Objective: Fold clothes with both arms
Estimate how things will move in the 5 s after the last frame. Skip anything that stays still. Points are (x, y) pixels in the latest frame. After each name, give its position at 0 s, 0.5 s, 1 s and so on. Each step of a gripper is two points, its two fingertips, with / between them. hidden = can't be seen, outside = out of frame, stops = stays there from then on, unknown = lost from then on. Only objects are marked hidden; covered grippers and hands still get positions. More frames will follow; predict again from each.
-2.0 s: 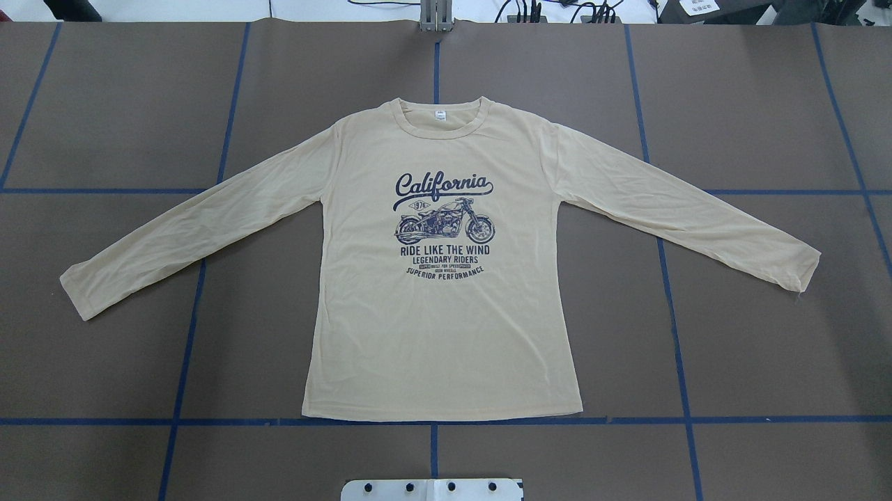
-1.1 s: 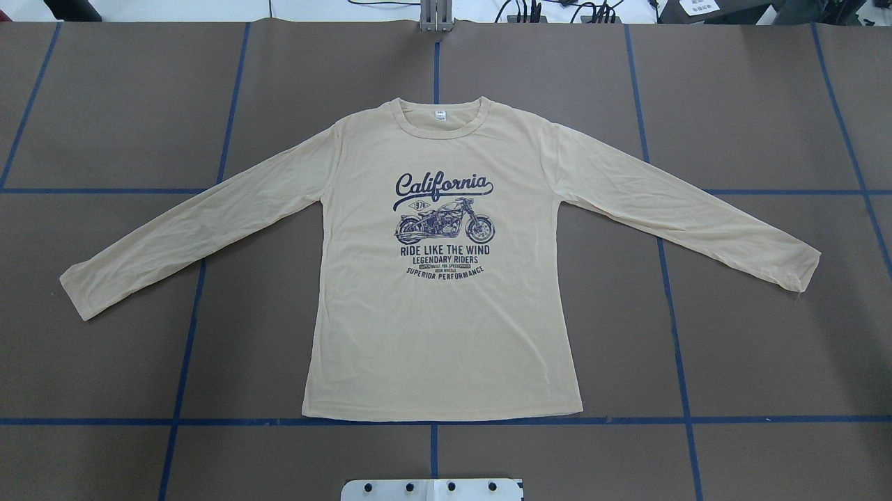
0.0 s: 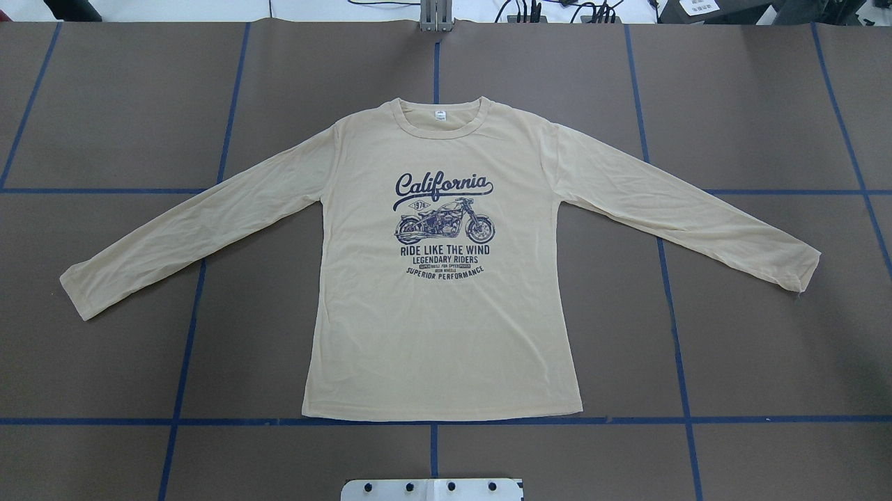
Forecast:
robot's right gripper: outside outside (849, 230)/outside (818, 239)/(855, 239) (808, 248)/(839, 246) (801, 248)/(828, 246) (802, 250)/(827, 248) (804, 253)/(828, 251) (806, 254)/(825, 253) (809, 254)/(821, 253) (807, 246)/(807, 246)

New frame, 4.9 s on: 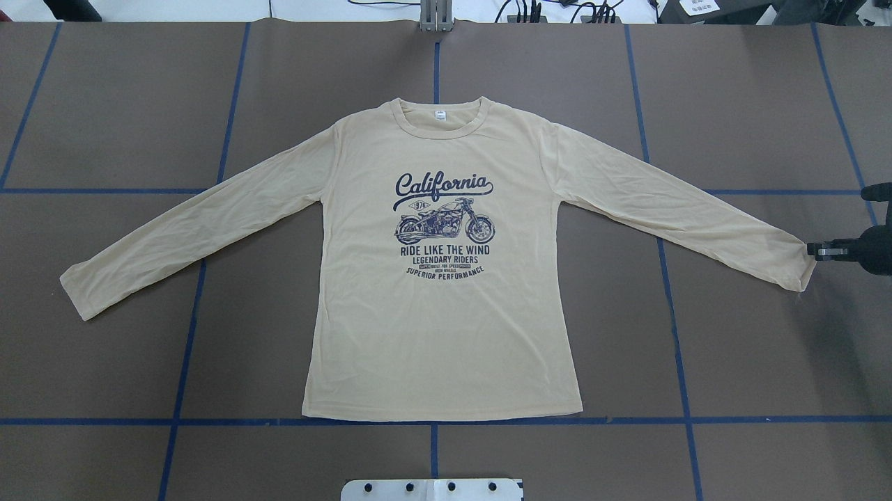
beige long-sleeve shirt: (438, 256) (438, 256) (431, 255) (424, 253) (414, 257) stops
robot's left gripper: outside outside outside outside outside outside outside outside outside outside/(22, 195) (11, 232)/(60, 254)
robot's right gripper: (810, 249)/(810, 249) (794, 223)/(794, 223) (725, 139)/(725, 139) (558, 77)/(558, 77) (414, 89)/(414, 89) (334, 103)/(334, 103) (290, 90)/(299, 93) (277, 48)/(327, 64) (356, 16)/(417, 28) (551, 45)/(612, 45) (735, 116)/(795, 103)

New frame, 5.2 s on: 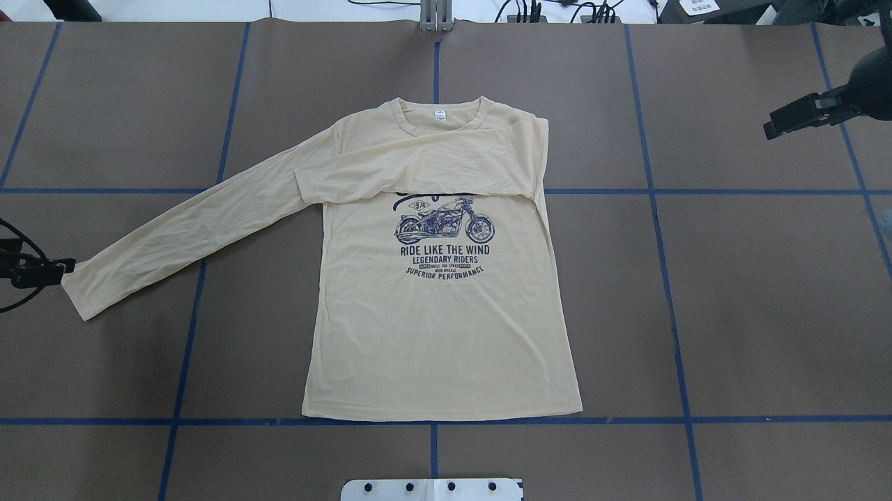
beige long-sleeve shirt: (408, 260) (408, 260) (408, 260) (408, 260) (408, 260) (409, 260) (413, 260) (423, 259) (431, 259) (436, 259) (438, 260)
robot's left gripper: (22, 245)/(71, 265) (51, 277)/(95, 294) (72, 296)/(104, 309) (77, 301)/(105, 313) (86, 305)/(95, 309) (90, 303)/(90, 303) (121, 298)/(121, 298) (232, 230)/(232, 230) (339, 166)/(339, 166) (447, 114)/(448, 114) (519, 131)/(526, 131)
robot's right gripper: (769, 134)/(828, 120) (830, 165)/(886, 151) stops

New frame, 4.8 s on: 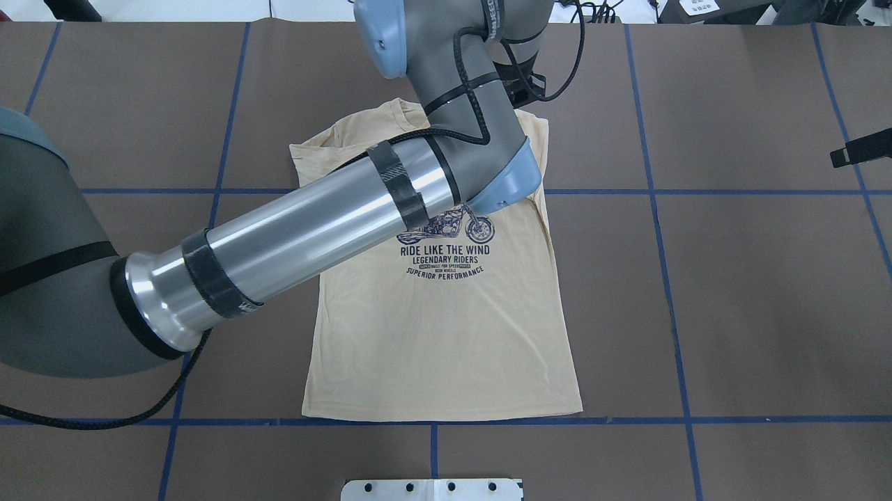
robot's left gripper: (491, 115)/(492, 115) (529, 137)/(562, 135) (489, 147)/(546, 148) (366, 199)/(422, 205) (272, 279)/(327, 290) (265, 362)/(318, 366) (289, 393)/(312, 393) (299, 403)/(316, 404) (301, 406)/(319, 407) (302, 407)/(312, 407) (310, 408)/(311, 408)
robot's right gripper: (835, 160)/(891, 147) (834, 159)/(890, 147) (775, 150)/(832, 146) (647, 215)/(706, 218) (584, 305)/(642, 309) (576, 333)/(633, 341) (576, 334)/(633, 342) (576, 334)/(633, 342) (576, 335)/(634, 342) (576, 336)/(633, 343) (574, 352)/(630, 358)

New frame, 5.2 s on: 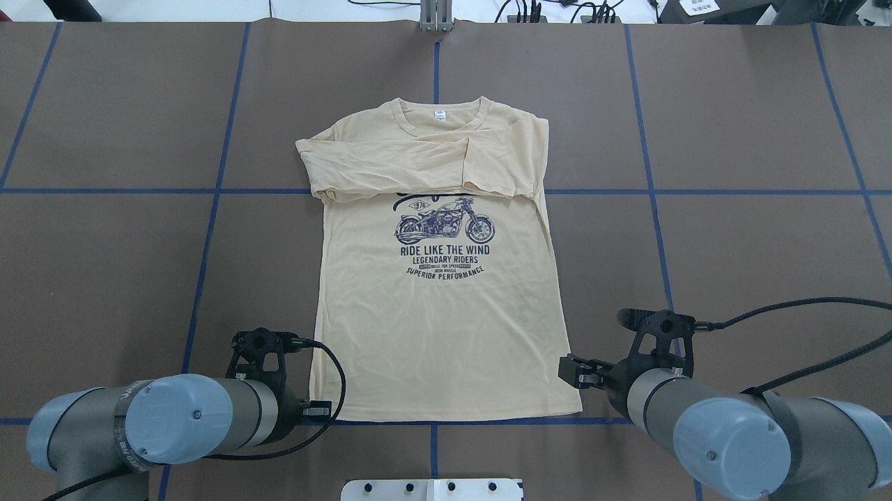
beige long-sleeve shirt: (439, 260) (439, 260) (439, 260) (439, 260) (439, 260) (439, 261) (436, 265) (428, 345) (431, 349) (426, 292) (425, 276)
robot's left gripper: (312, 408)/(313, 408) (314, 408)/(315, 408) (315, 408)/(317, 408) (315, 407)/(316, 407) (316, 407)/(317, 407) (317, 407)/(318, 407) (313, 411)/(314, 411) (263, 459)/(264, 459) (273, 434)/(274, 434) (288, 313)/(290, 313) (272, 265)/(274, 265)
robot's right gripper: (571, 360)/(626, 366) (567, 386)/(605, 389) (557, 397)/(585, 399) (560, 397)/(586, 399) (565, 396)/(579, 397) (570, 395)/(573, 395) (567, 386)/(568, 386) (600, 443)/(600, 443) (596, 418)/(597, 418) (567, 305)/(568, 305) (558, 245)/(559, 245)

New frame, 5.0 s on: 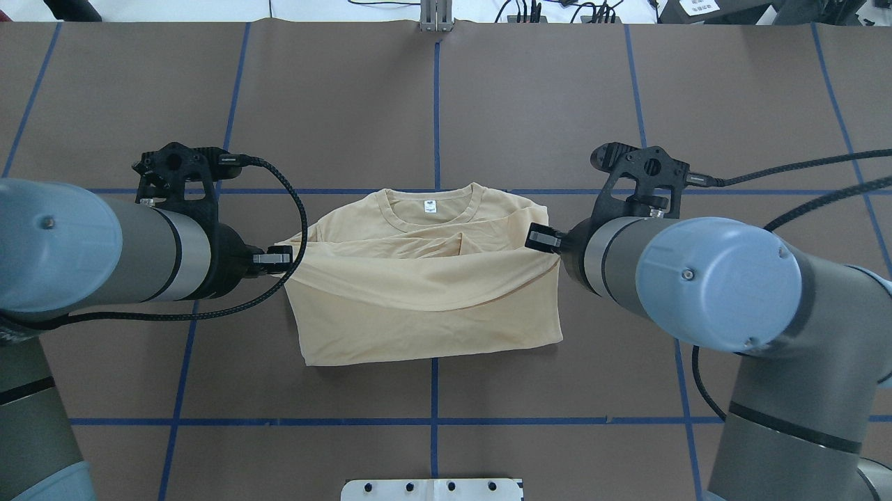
robot's left gripper: (272, 264)/(274, 263) (280, 237)/(281, 237) (293, 209)/(294, 209) (280, 188)/(281, 189) (265, 185)/(293, 192) (257, 220)/(311, 229) (283, 305)/(335, 307) (297, 342)/(344, 342) (299, 346)/(342, 346) (309, 355)/(341, 355) (321, 352)/(332, 353)
robot's right gripper: (557, 243)/(558, 243) (543, 200)/(544, 201) (527, 178)/(528, 178) (524, 179)/(525, 179) (509, 157)/(546, 165) (564, 137)/(620, 143) (641, 127)/(696, 127) (652, 125)/(708, 124) stops

